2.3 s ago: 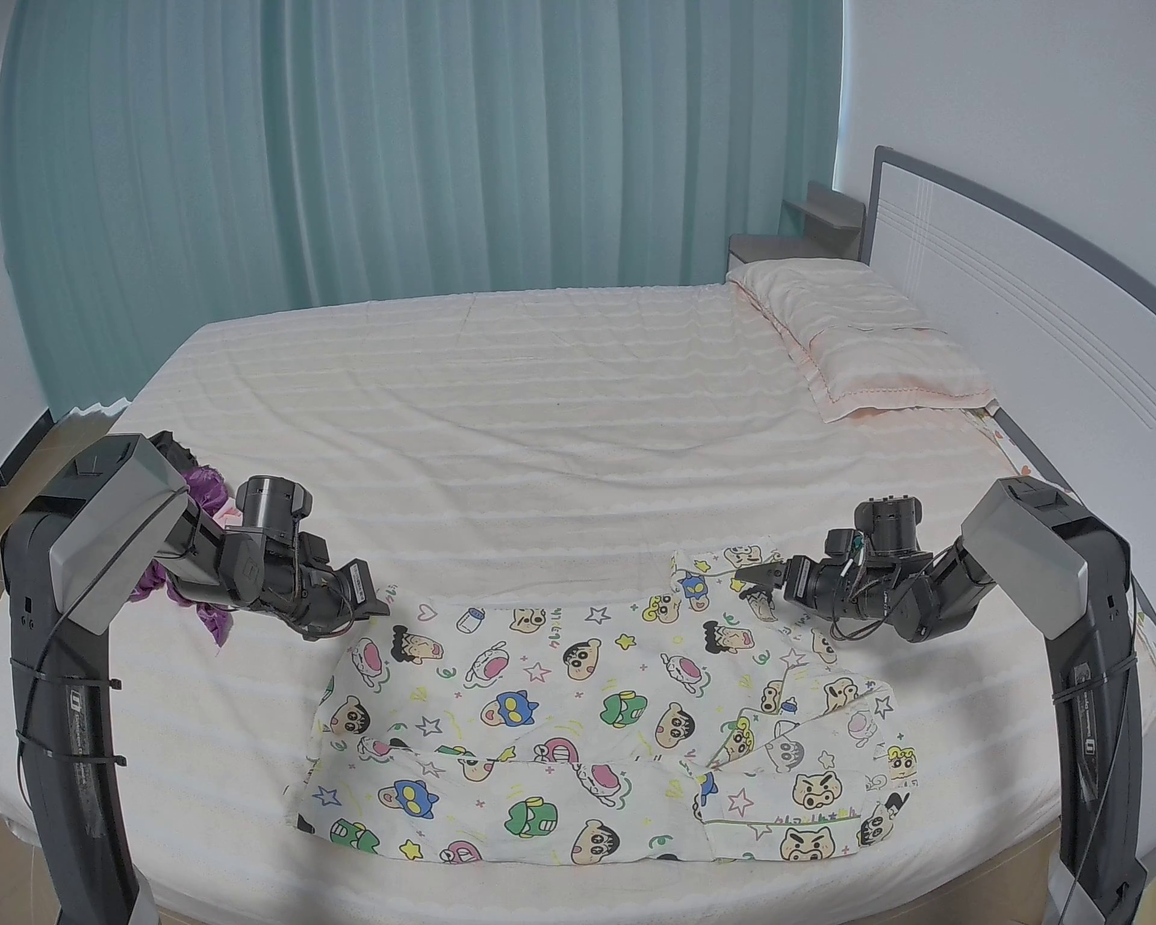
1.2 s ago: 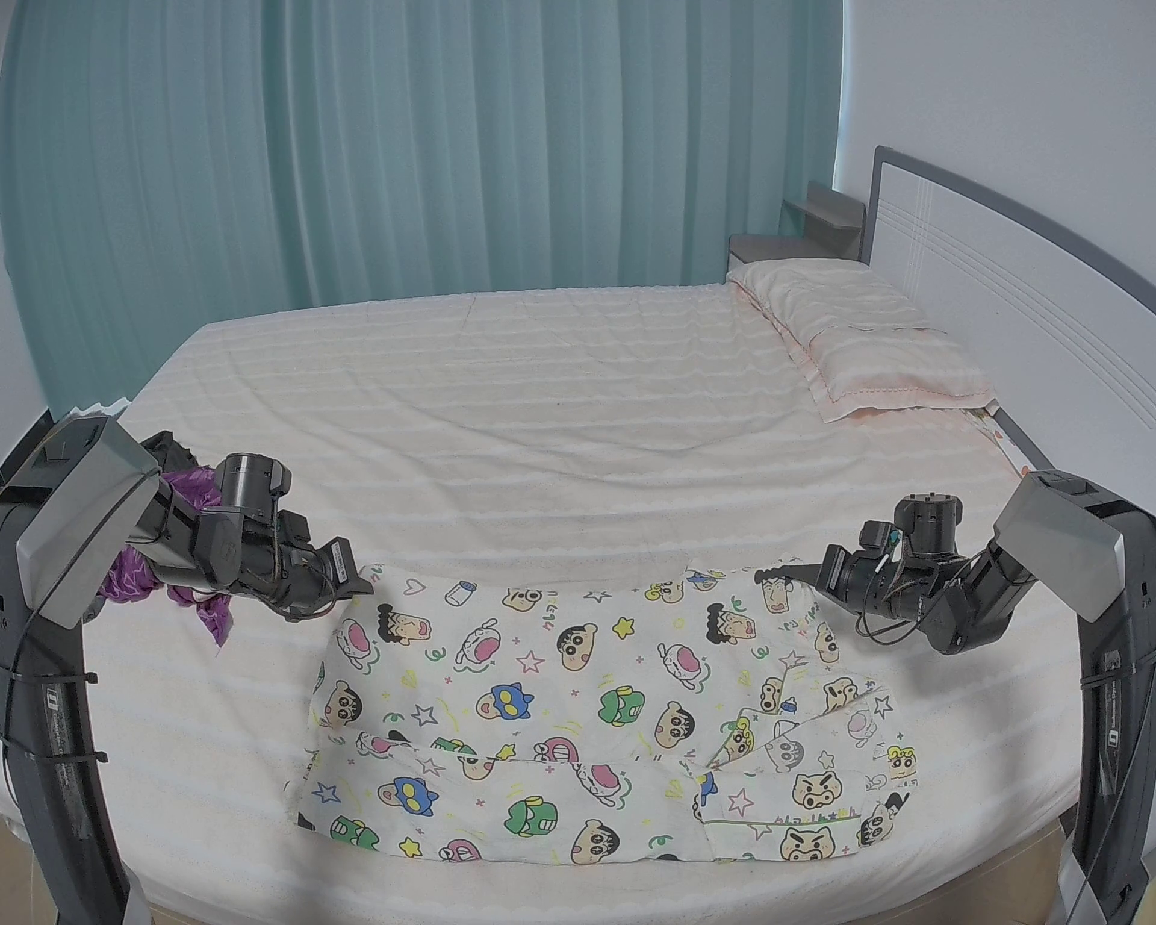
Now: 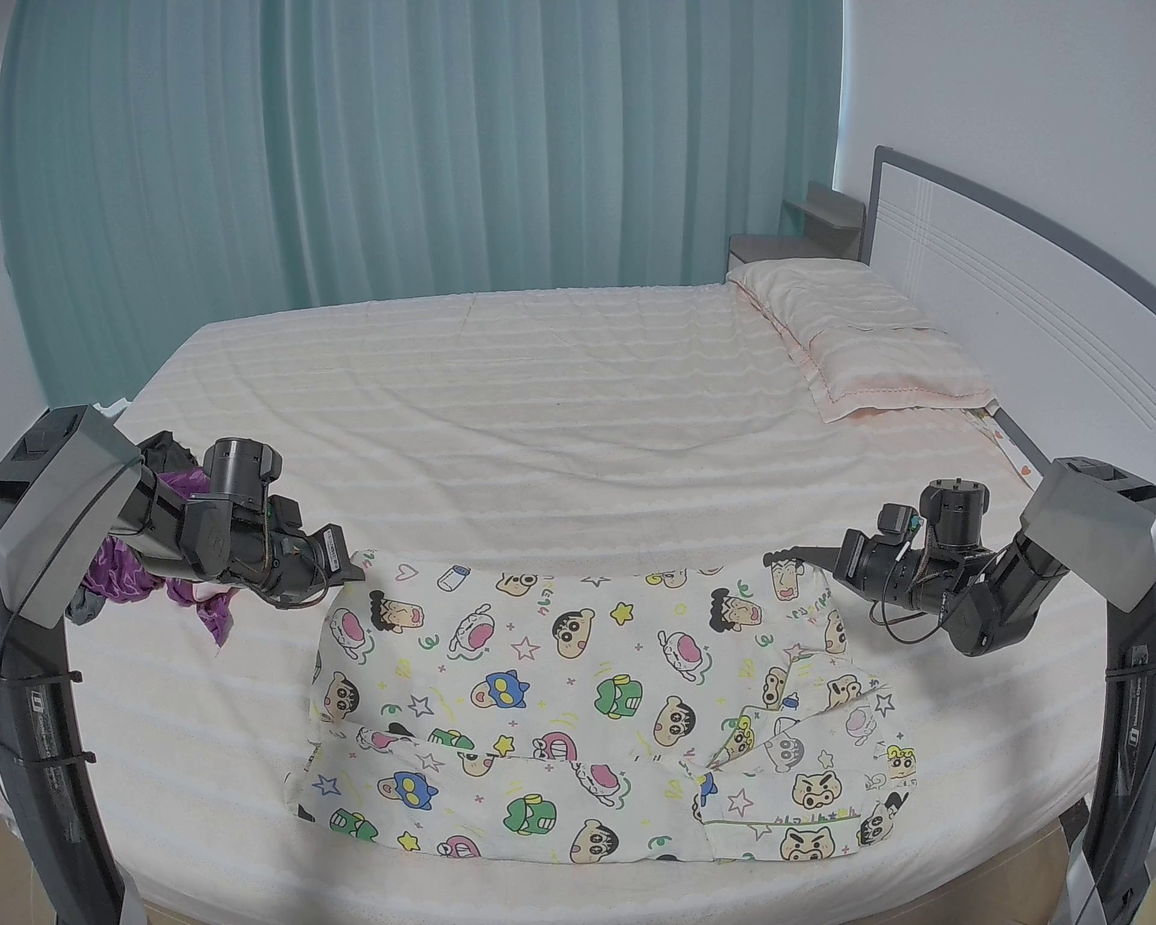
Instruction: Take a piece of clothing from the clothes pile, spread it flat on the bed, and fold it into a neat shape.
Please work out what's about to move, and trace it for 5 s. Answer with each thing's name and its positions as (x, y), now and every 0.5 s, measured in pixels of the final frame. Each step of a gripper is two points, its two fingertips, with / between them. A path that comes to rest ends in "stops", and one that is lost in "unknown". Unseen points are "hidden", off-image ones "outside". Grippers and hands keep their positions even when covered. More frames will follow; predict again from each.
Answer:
white cartoon-print shirt: (598, 714) (598, 723) (600, 746) (606, 759) (610, 771) stops
robot's left gripper: (357, 581)/(360, 579) (354, 604)/(357, 602) (348, 646)/(352, 645) (353, 684)/(357, 683) (360, 713)/(364, 712) (361, 728)/(364, 727) (324, 732)/(392, 727) (297, 731)/(347, 699) (281, 741)/(319, 696) stops
robot's right gripper: (802, 552)/(804, 553) (810, 568)/(812, 569) (819, 627)/(821, 627) (831, 674)/(832, 674) (843, 718)/(845, 718) (846, 742)/(848, 742) (830, 746)/(872, 734) (837, 721)/(878, 719) (829, 730)/(840, 729) (849, 752)/(851, 752) (848, 755)/(880, 754)

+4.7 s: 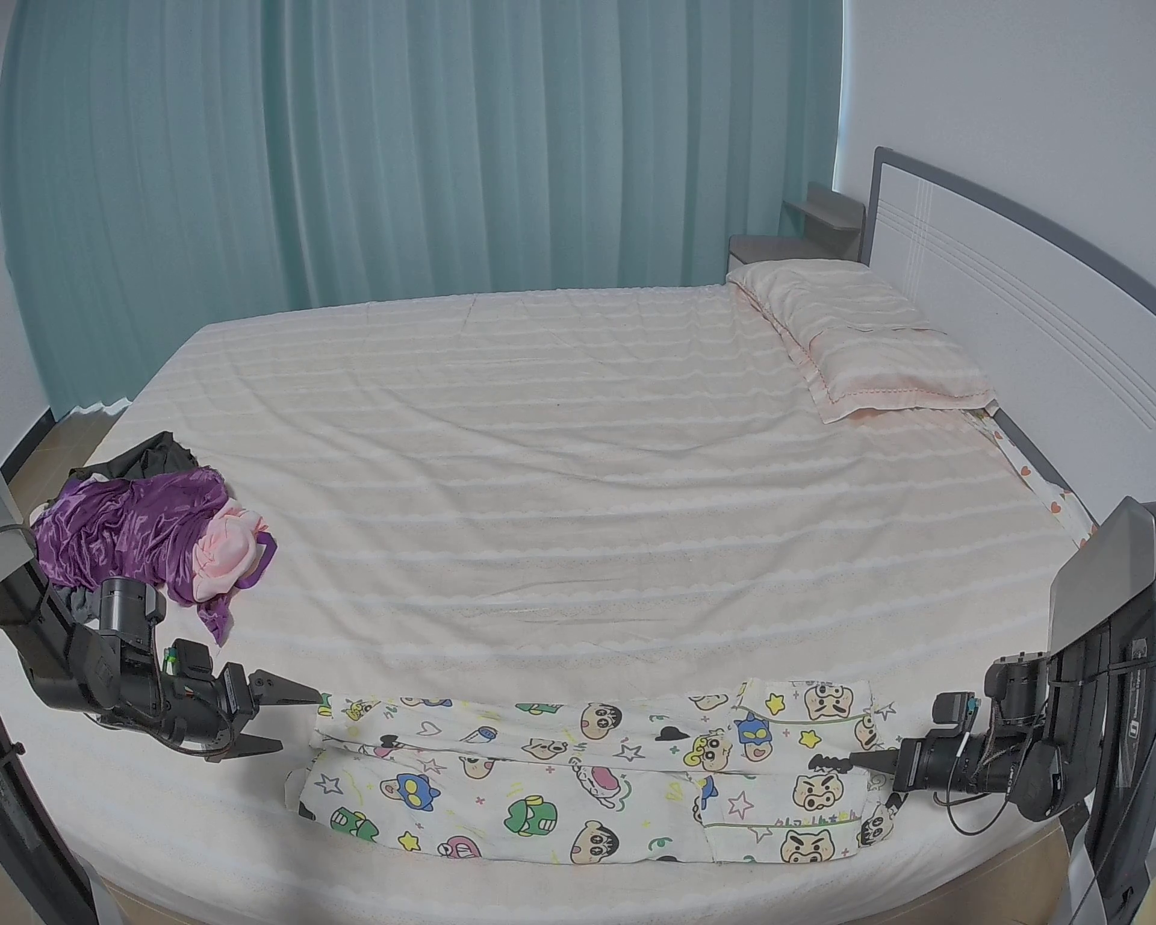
white cartoon-print shirt: (610, 779) (610, 777) (610, 777) (610, 777) (609, 771) (609, 756) (623, 747) (670, 750) stops
robot's left gripper: (281, 747)/(320, 702) (282, 747)/(320, 703) (282, 746)/(320, 703) (282, 746)/(320, 703) (282, 757)/(321, 715) (285, 766)/(324, 724) (284, 763)/(323, 721) (305, 743)/(349, 697) (374, 698)/(437, 658) (386, 714)/(455, 685) (404, 712)/(434, 700)
robot's right gripper: (855, 757)/(857, 757) (854, 732)/(895, 731) (790, 665)/(839, 663) (763, 685)/(817, 691) (776, 657)/(837, 671) (778, 661)/(842, 675) stops

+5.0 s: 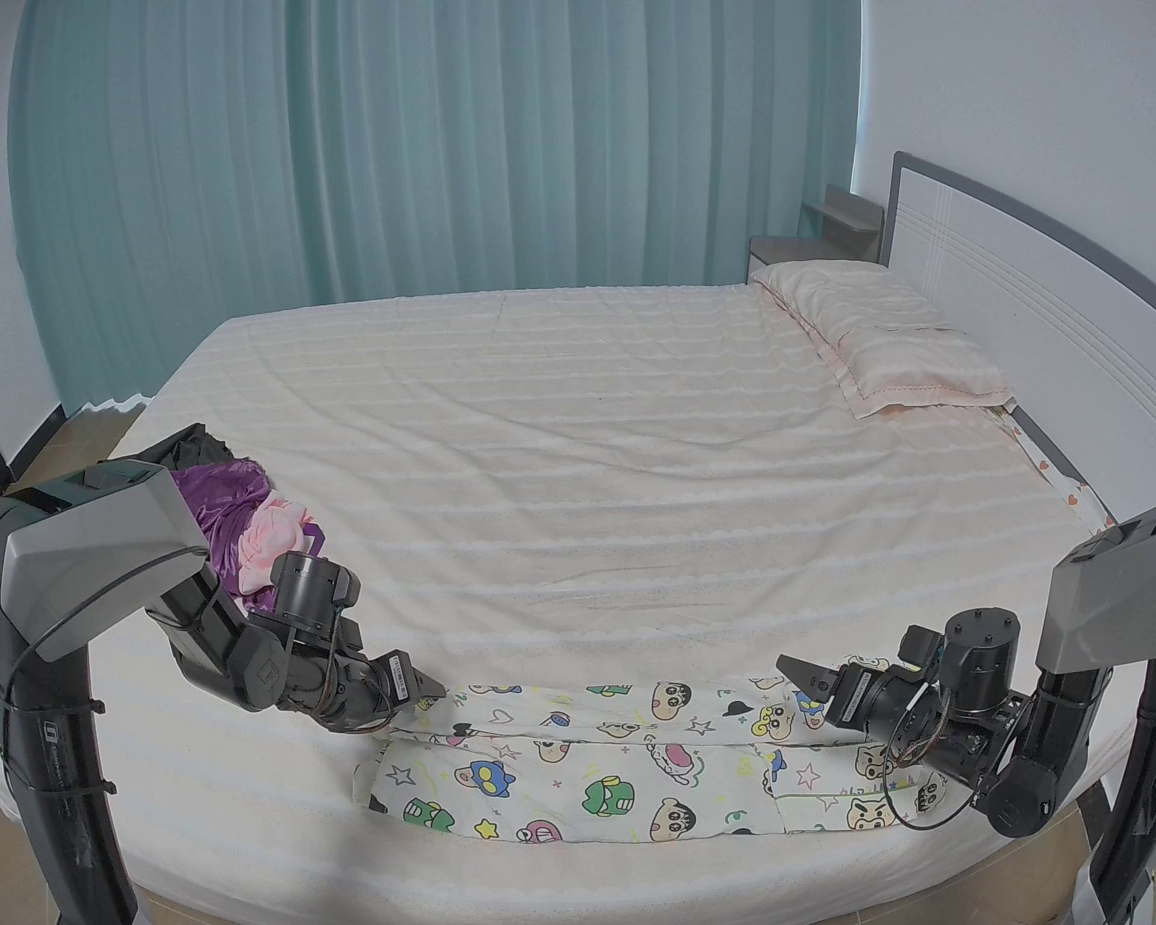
robot's left gripper: (404, 712)/(434, 700) (403, 714)/(406, 713) (373, 743)/(376, 742) (379, 717)/(382, 715) (369, 691)/(432, 659) (396, 710)/(453, 686) (398, 733)/(402, 732) (382, 750)/(385, 750) (345, 765)/(421, 756) stops
robot's right gripper: (784, 659)/(846, 675) (785, 662)/(847, 678) (788, 669)/(850, 684) (789, 671)/(851, 686) (787, 671)/(850, 686) (786, 672)/(848, 688) (787, 674)/(848, 692) (788, 677)/(850, 695) (838, 660)/(896, 682) (855, 691)/(910, 711) (879, 705)/(884, 707)

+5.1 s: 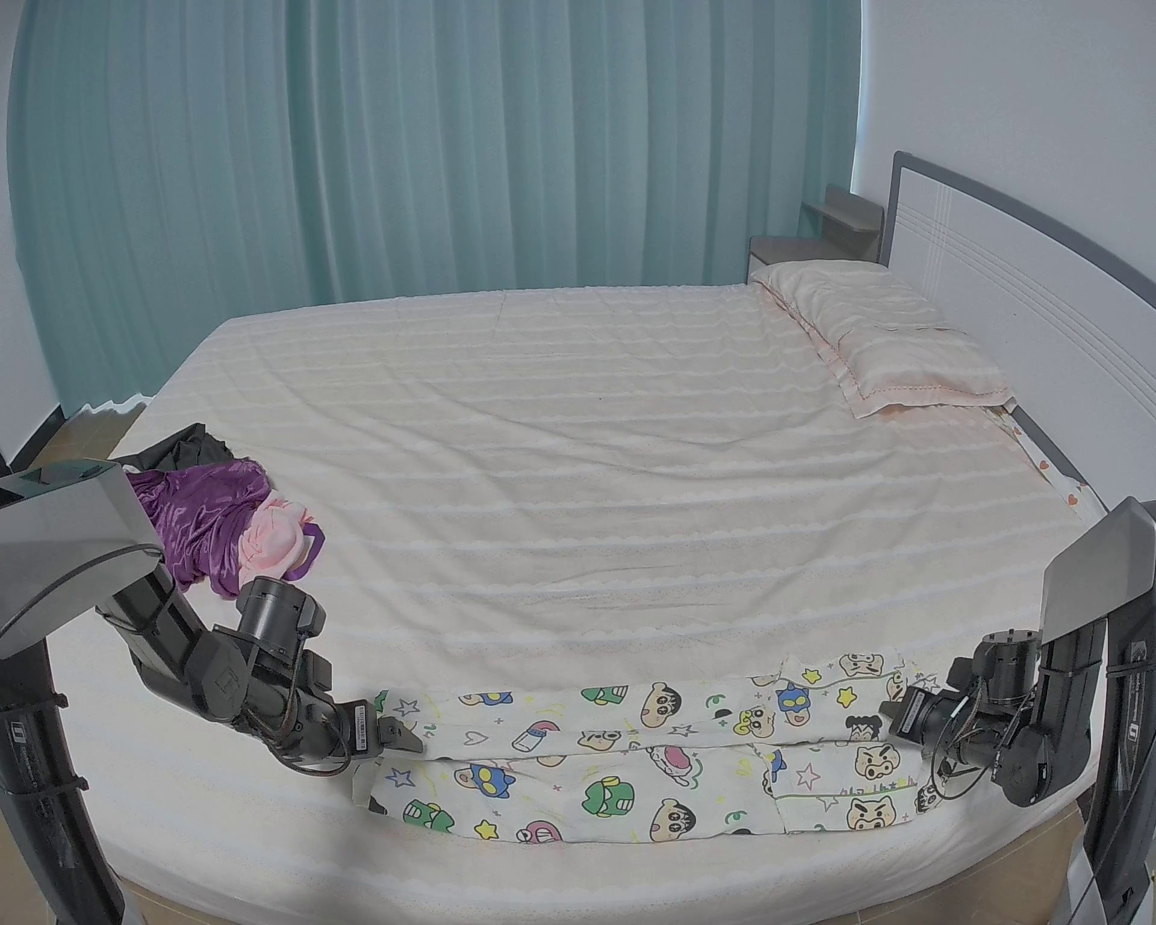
white cartoon-print shirt: (668, 757) (672, 755) (672, 755) (672, 755) (672, 755) (672, 755) (671, 755) (667, 755) (657, 755) (617, 754) (526, 750)
robot's left gripper: (343, 761)/(418, 751) (343, 757)/(419, 747) (331, 742)/(402, 718) (343, 749)/(416, 725) (355, 753)/(430, 732) (370, 752)/(447, 738) (385, 760)/(456, 752) (417, 753)/(422, 753) (388, 742)/(393, 741) (333, 723)/(338, 722) (236, 694)/(239, 692)
robot's right gripper: (888, 705)/(890, 705) (905, 708)/(909, 710) (905, 684)/(954, 708) (964, 634)/(1007, 683) (931, 639)/(974, 686) (917, 660)/(961, 706) (919, 656)/(963, 702) stops

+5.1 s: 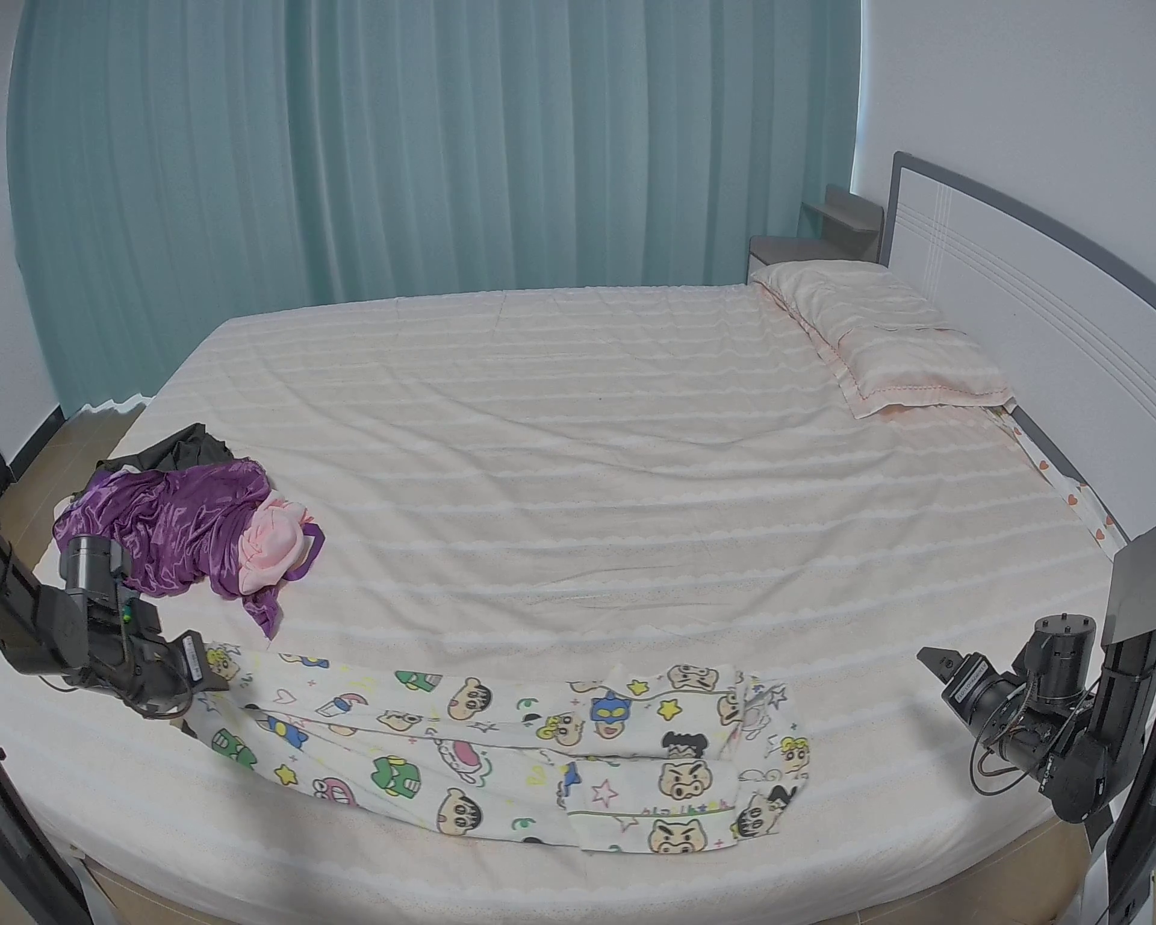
white cartoon-print shirt: (506, 750) (501, 752) (497, 755) (499, 758) (527, 761) (548, 762) (551, 762) (553, 762) (551, 750) (548, 725) (553, 716)
robot's left gripper: (213, 689)/(216, 687) (150, 665)/(153, 662) (225, 665)/(229, 663) (363, 688)/(369, 687) (524, 722)/(531, 721) (606, 726)/(613, 725) (563, 749)/(662, 732) (491, 759)/(586, 736) (407, 778)/(489, 737) (405, 794)/(483, 750) (397, 783)/(466, 733)
robot's right gripper: (924, 654)/(964, 703) (924, 653)/(965, 703) (925, 653)/(965, 703) (925, 653)/(965, 703) (925, 653)/(966, 703) (925, 653)/(965, 703) (925, 654)/(965, 703) (920, 655)/(962, 704) (831, 673)/(885, 709) (751, 661)/(811, 685) (745, 666)/(805, 688)

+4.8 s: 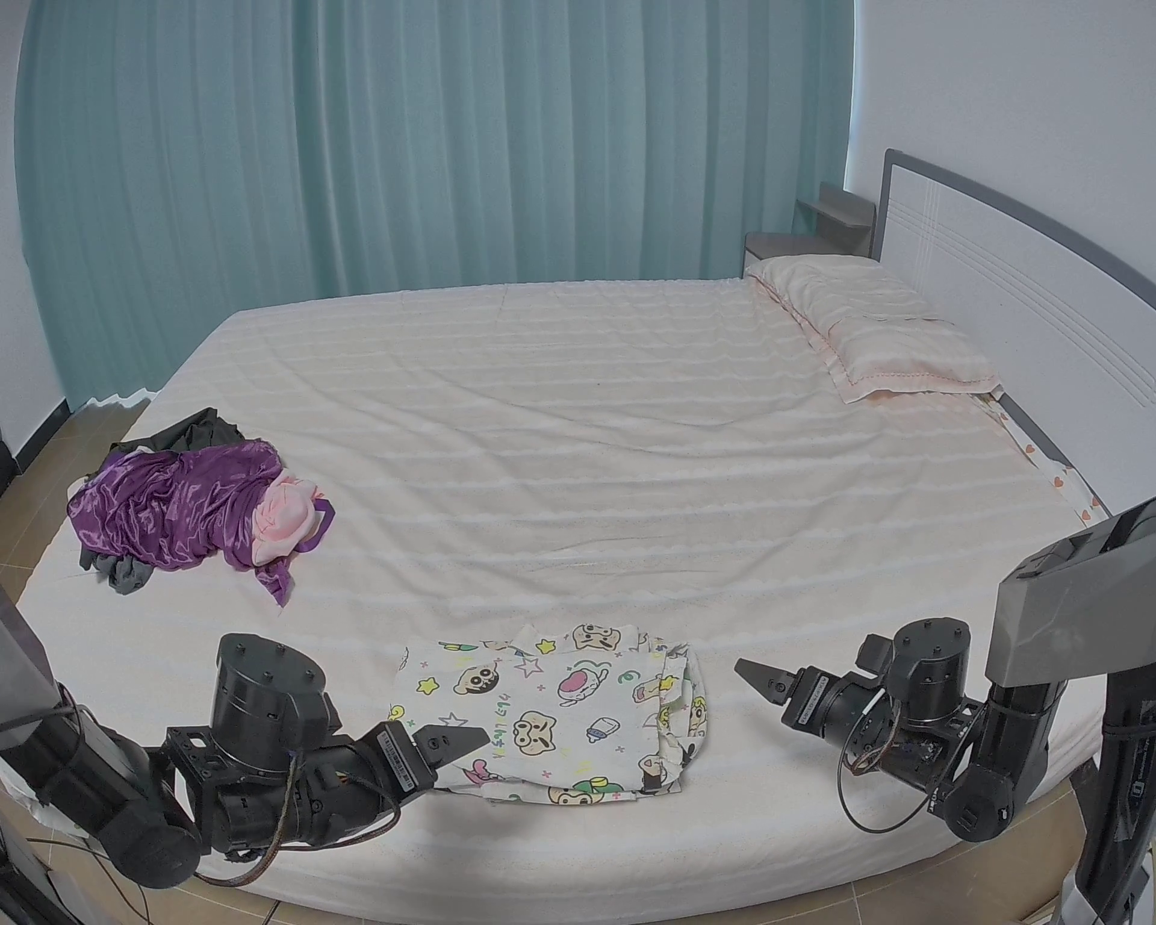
white cartoon-print shirt: (547, 715) (562, 717) (576, 719) (596, 725) (600, 726) stops
robot's right gripper: (742, 663)/(803, 686) (729, 662)/(788, 683) (690, 635)/(751, 656) (653, 649)/(716, 663) (669, 647)/(732, 661) (662, 668)/(722, 677) (700, 655)/(703, 655) (717, 623)/(720, 624) (706, 619)/(746, 631) (715, 662)/(770, 675) (694, 726)/(751, 721)

